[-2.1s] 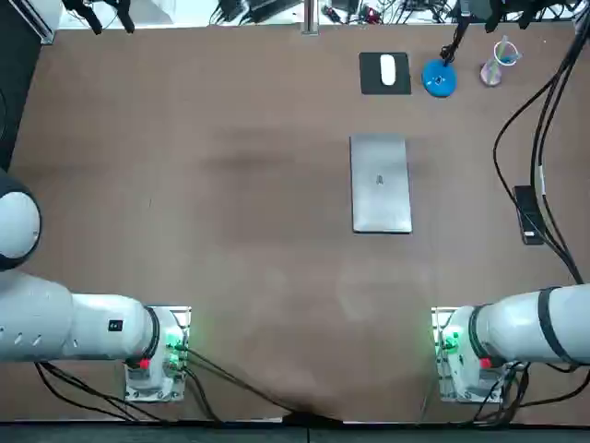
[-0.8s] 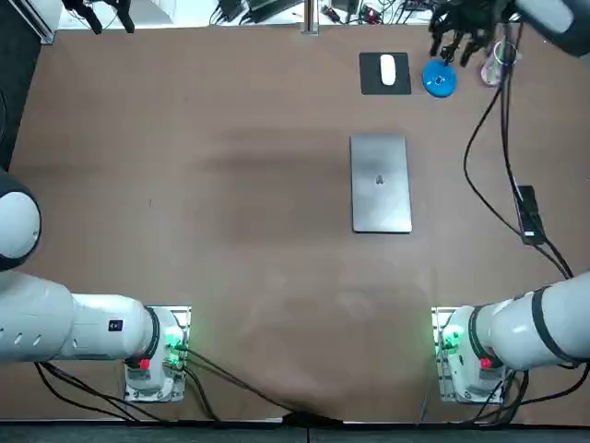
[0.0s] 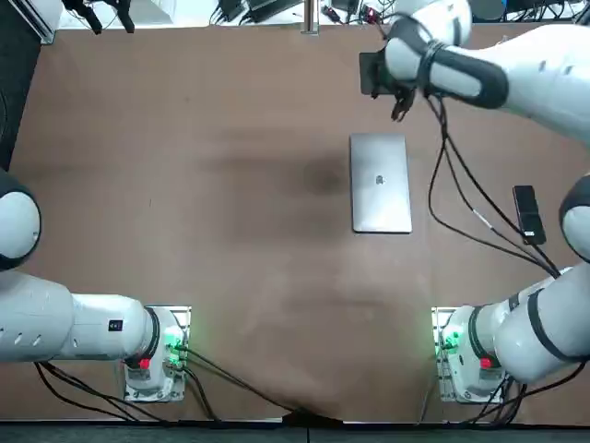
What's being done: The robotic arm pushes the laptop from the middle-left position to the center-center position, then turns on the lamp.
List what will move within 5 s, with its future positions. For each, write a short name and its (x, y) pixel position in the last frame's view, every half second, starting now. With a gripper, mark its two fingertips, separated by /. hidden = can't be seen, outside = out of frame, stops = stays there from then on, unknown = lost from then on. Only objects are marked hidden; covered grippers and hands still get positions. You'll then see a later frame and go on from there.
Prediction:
silver closed laptop: (381, 183) (381, 183) (381, 183) (381, 183) (381, 183) (381, 183) (381, 183) (383, 183) (394, 184) (404, 185) (417, 185)
right gripper: (374, 98)/(395, 120) (351, 120)/(360, 151) (344, 138)/(347, 170) (342, 151)/(344, 181) (343, 162)/(344, 191) (345, 168)/(346, 196) (347, 171)/(348, 200) (352, 172)/(353, 202) (362, 173)/(363, 202) (372, 173)/(373, 203) (385, 174)/(387, 204)

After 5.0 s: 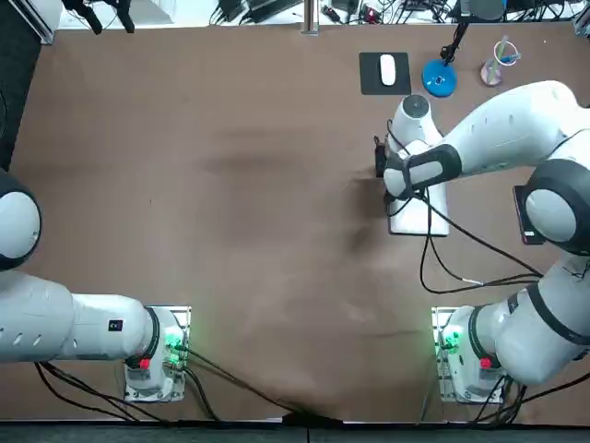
silver closed laptop: (417, 185) (429, 186) (435, 186) stops
right gripper: (385, 174)/(387, 204) (397, 174)/(399, 205) (403, 172)/(405, 203) (406, 167)/(408, 197) (404, 150)/(409, 178) (403, 119)/(412, 141) (408, 98)/(416, 111) (415, 87)/(418, 93) (425, 81)/(428, 85) (432, 81)/(435, 84) (433, 81)/(436, 83)

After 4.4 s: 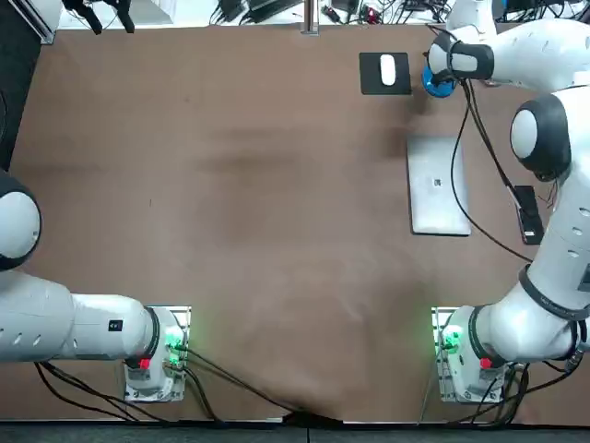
right gripper: (432, 81)/(435, 84) (433, 81)/(436, 84) (434, 81)/(437, 83) (434, 81)/(437, 83) (434, 81)/(437, 83) (435, 80)/(438, 82) (429, 82)/(432, 84) (423, 82)/(427, 84) (428, 71)/(434, 74) (445, 51)/(454, 55) (460, 38)/(477, 37)

